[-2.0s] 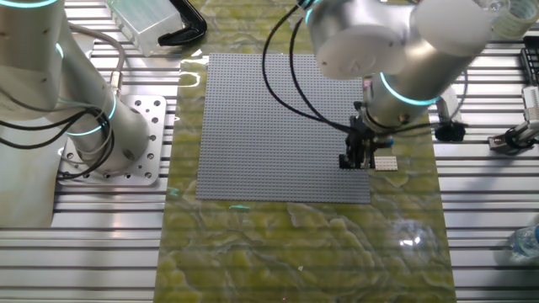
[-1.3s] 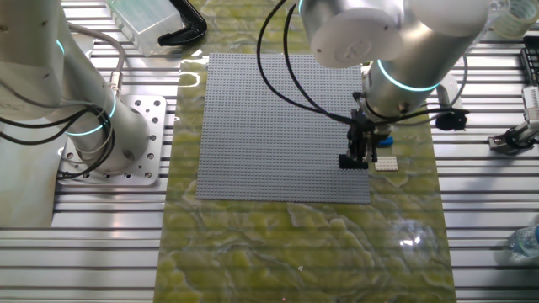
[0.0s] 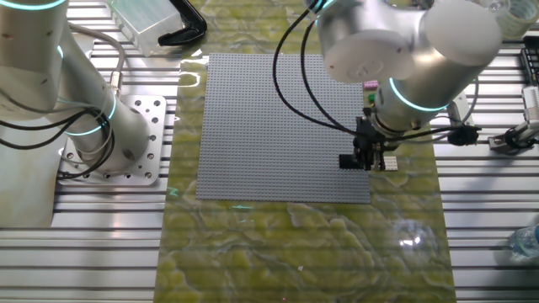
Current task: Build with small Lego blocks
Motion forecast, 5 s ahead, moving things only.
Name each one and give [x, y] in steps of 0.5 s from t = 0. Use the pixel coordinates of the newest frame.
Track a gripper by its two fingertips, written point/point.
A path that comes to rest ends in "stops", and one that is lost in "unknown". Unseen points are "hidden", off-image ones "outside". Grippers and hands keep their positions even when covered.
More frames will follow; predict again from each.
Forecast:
gripper: [355, 159]/[355, 159] [358, 159]/[358, 159] [355, 157]/[355, 157] [350, 157]/[350, 157] [341, 160]/[341, 160] [341, 162]/[341, 162] [344, 162]/[344, 162] [343, 162]/[343, 162] [356, 155]/[356, 155] [362, 159]/[362, 159] [361, 161]/[361, 161]

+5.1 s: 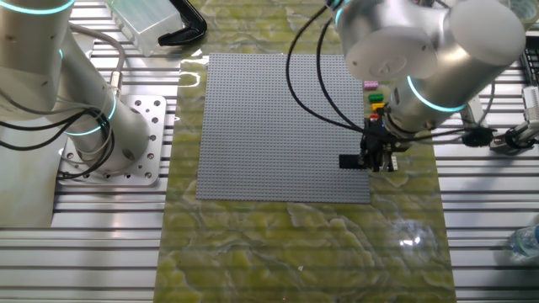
gripper: [362, 162]/[362, 162] [362, 163]/[362, 163] [366, 161]/[366, 161] [381, 160]/[381, 160] [393, 159]/[395, 170] [396, 153]/[398, 169] [397, 155]/[399, 171] [396, 154]/[398, 171] [391, 159]/[392, 168] [390, 157]/[391, 166] [385, 155]/[388, 171]

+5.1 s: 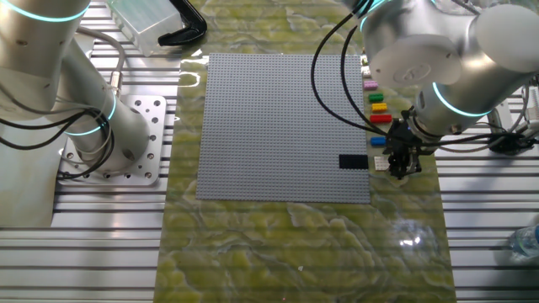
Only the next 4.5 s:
white Lego plate: [386, 163] [386, 163] [386, 163] [386, 163] [387, 162] [384, 157] [369, 159] [358, 160] stops
gripper: [386, 155]/[388, 171] [386, 155]/[388, 171] [386, 156]/[388, 171] [386, 156]/[388, 170] [387, 157]/[388, 168] [384, 151]/[385, 163] [367, 154]/[368, 166] [361, 153]/[362, 165] stops

